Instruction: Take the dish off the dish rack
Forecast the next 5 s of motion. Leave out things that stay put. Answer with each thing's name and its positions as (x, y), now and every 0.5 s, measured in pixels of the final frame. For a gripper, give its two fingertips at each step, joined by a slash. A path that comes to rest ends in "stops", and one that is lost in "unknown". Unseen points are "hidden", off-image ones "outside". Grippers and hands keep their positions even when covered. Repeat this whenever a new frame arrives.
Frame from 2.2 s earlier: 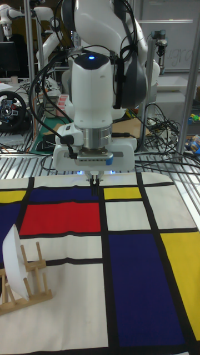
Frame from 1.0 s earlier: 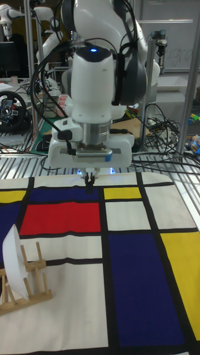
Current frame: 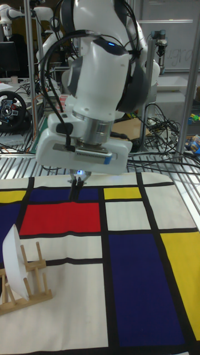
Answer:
robot gripper: (71, 199)/(76, 200) (62, 199)/(67, 200) (60, 199)/(65, 200) (60, 198)/(64, 199) (59, 198)/(64, 199) (58, 198)/(63, 199) (54, 198)/(61, 200) (47, 202)/(58, 204) (39, 205)/(55, 209) (32, 208)/(52, 213) (24, 211)/(49, 217)

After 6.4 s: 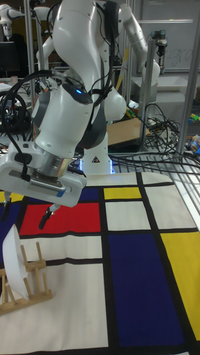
white dish: (15, 262) (15, 262) (15, 262) (15, 262) (15, 262) (15, 262) (15, 262) (15, 262) (15, 262) (12, 255) (9, 245)
wooden dish rack: (20, 280) (20, 280) (20, 280) (20, 280) (20, 280) (20, 280) (20, 280) (20, 280) (20, 280) (23, 279) (26, 279)
robot gripper: (2, 221)/(41, 228) (1, 225)/(39, 232) (0, 230)/(37, 237) (1, 232)/(34, 239) (2, 234)/(30, 240) (4, 236)/(27, 241) (6, 238)/(23, 241) (7, 239)/(19, 242) (9, 241)/(15, 242) (6, 231)/(10, 232) (2, 217)/(3, 220)

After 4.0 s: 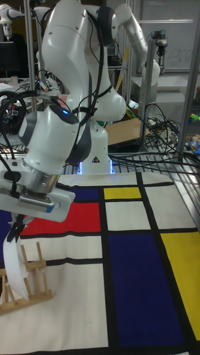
white dish: (15, 262) (12, 255) (9, 245) (15, 238) (36, 231) (57, 223) (74, 222) (93, 228) (104, 236) (111, 240) (121, 246)
wooden dish rack: (20, 280) (23, 279) (26, 279) stops
robot gripper: (9, 241)/(15, 242) (6, 231)/(10, 232) (2, 217)/(3, 220) (6, 210)/(7, 212) (21, 205)/(24, 207) (36, 200)/(41, 201) (51, 200)/(56, 201) (68, 207)/(74, 208) (79, 215)/(84, 215) (86, 220)/(91, 220) (94, 226)/(99, 226)

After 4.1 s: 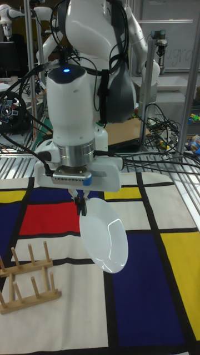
white dish: (104, 236) (113, 241) (123, 247) (124, 249) (122, 248) (119, 246) (118, 246) (125, 248) (128, 251) (129, 254) (130, 257)
robot gripper: (79, 215)/(84, 215) (87, 221)/(92, 221) (95, 227)/(100, 227) (96, 229)/(101, 229) (95, 229)/(100, 229) (94, 229)/(99, 229) (94, 229)/(99, 229) (99, 234)/(104, 233) (100, 236)/(106, 235) (98, 237)/(107, 236) (96, 238)/(108, 237)

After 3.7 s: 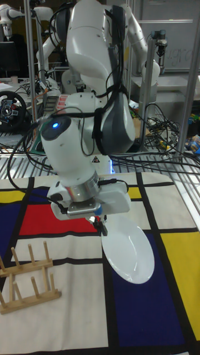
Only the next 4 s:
white dish: (128, 250) (129, 252) (130, 255) (131, 258) (132, 260) (133, 263) (133, 266) (134, 268) (135, 271)
robot gripper: (101, 236)/(106, 235) (99, 237)/(107, 236) (97, 237)/(108, 237) (95, 238)/(109, 238) (94, 239)/(110, 239) (92, 240)/(111, 240) (90, 241)/(112, 241) (88, 241)/(113, 242) (86, 242)/(114, 243)

